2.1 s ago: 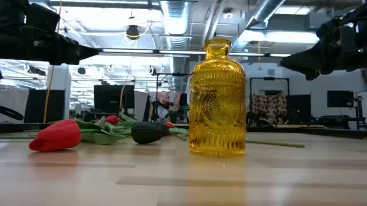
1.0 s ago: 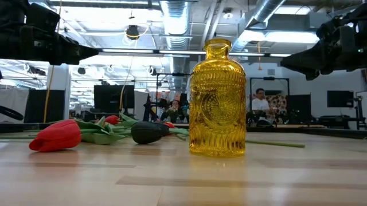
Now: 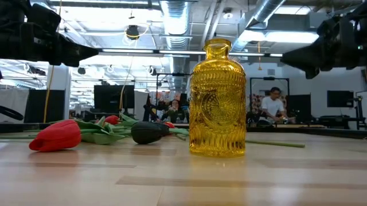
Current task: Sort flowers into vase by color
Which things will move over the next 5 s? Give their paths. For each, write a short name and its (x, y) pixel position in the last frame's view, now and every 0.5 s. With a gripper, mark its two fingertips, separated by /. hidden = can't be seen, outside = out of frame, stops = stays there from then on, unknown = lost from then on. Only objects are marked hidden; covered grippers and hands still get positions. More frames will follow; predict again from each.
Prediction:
robot's right gripper: (282, 56)/(280, 61) (277, 33)/(274, 43) (229, 35)/(232, 43) (179, 68)/(185, 72) (149, 93)/(156, 95) (138, 110)/(145, 110) (147, 113)/(152, 113) (153, 113)/(158, 113) (179, 117)/(183, 118) (192, 127)/(195, 127) (191, 128)/(192, 126)

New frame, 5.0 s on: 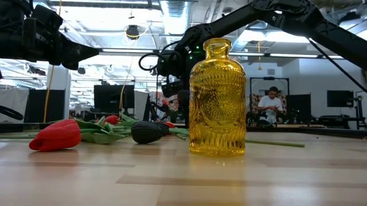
red tulip with green stem: (150, 124) (150, 124) (150, 124) (146, 125) (146, 115) (151, 84) (157, 63) (148, 40) (143, 33) (143, 29) (147, 25)
robot's left gripper: (97, 53)/(97, 53) (97, 53)/(97, 53) (97, 53)/(97, 53) (97, 53)/(97, 53) (99, 47)/(99, 47) (100, 46)/(100, 43) (103, 46)/(102, 41) (119, 45)/(120, 39) (149, 32)/(150, 27) (153, 26)/(154, 21) (151, 29)/(153, 24)
robot's right gripper: (190, 128)/(191, 127) (191, 134)/(191, 132) (192, 134)/(192, 133) (195, 132)/(195, 132) (193, 115)/(193, 115) (199, 87)/(199, 87) (201, 88)/(202, 88) (174, 73)/(174, 73) (169, 67)/(169, 67) (165, 62)/(165, 62) (164, 59)/(164, 59)

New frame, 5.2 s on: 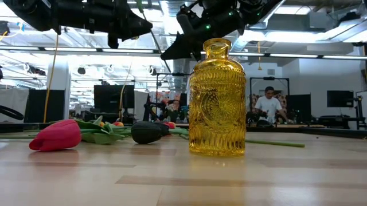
red tulip with green stem: (149, 24) (149, 24) (149, 23) (148, 22) (147, 20) (147, 24) (146, 33) stops
robot's left gripper: (151, 29)/(152, 27) (151, 28)/(152, 28) (151, 29)/(152, 26) (151, 29)/(153, 26) (152, 28)/(152, 27) (152, 28)/(152, 28) (151, 43)/(151, 43) (152, 42)/(152, 42) stops
robot's right gripper: (163, 57)/(163, 57) (162, 55)/(162, 55) (162, 55)/(162, 55) (161, 54)/(161, 54) (161, 53)/(161, 54) (160, 52)/(162, 55) (160, 41)/(165, 47) (151, 9)/(155, 17) (146, 10)/(150, 18) (143, 18)/(148, 26) (145, 20)/(146, 23)

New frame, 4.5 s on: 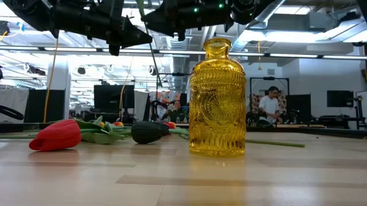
red tulip with green stem: (148, 34) (148, 34) (148, 34) (153, 31) (178, 19) (202, 30) (225, 41) (222, 51) (219, 63) hidden hidden
robot's right gripper: (143, 18)/(148, 26) (145, 20)/(146, 23) (145, 22)/(145, 23) (149, 22)/(149, 22) (185, 19)/(185, 19) (224, 29)/(224, 29) (223, 45)/(223, 45) (219, 59)/(219, 60) (220, 62)/(221, 63) (224, 69)/(230, 71) (233, 54)/(238, 57)

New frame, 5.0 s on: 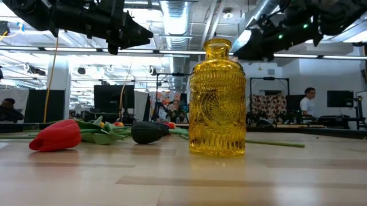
red tulip with green stem: (227, 137) (227, 137) (227, 137) (227, 137) (227, 137) (228, 137) (228, 129) (226, 115) (226, 86) (230, 42) (228, 27)
robot's left gripper: (150, 41)/(153, 36) (150, 42)/(153, 37) (149, 46)/(152, 41) (148, 52)/(150, 48) stops
robot's right gripper: (233, 54)/(238, 57) (226, 50)/(227, 58) (213, 89)/(216, 96) (206, 130)/(211, 132) (210, 138)/(213, 139) (218, 143)/(220, 143) (220, 144)/(221, 144) (218, 127)/(218, 127) (218, 82)/(218, 82) (224, 47)/(224, 47) (227, 30)/(227, 30)

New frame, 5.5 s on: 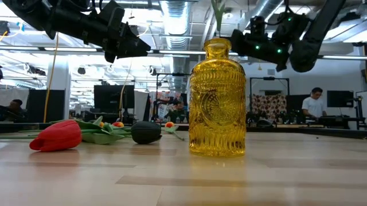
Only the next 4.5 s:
red tulip with green stem: (219, 34) (216, 47) (215, 49) (214, 50) (216, 85) stops
robot's left gripper: (147, 53)/(150, 49) (147, 54)/(150, 49) (147, 54)/(150, 49) (147, 54)/(150, 49) (147, 54)/(150, 49) (147, 54)/(150, 49) (147, 54)/(150, 49) (138, 65)/(140, 62) (131, 63)/(125, 59) (120, 90)/(107, 90)
robot's right gripper: (219, 39)/(219, 39) (216, 49)/(216, 49) (215, 52)/(216, 52) (215, 52)/(216, 52) (215, 53)/(217, 53) (213, 60)/(217, 61) (218, 61)/(222, 61) (224, 57)/(227, 58) (220, 56)/(222, 57) (219, 50)/(220, 52)

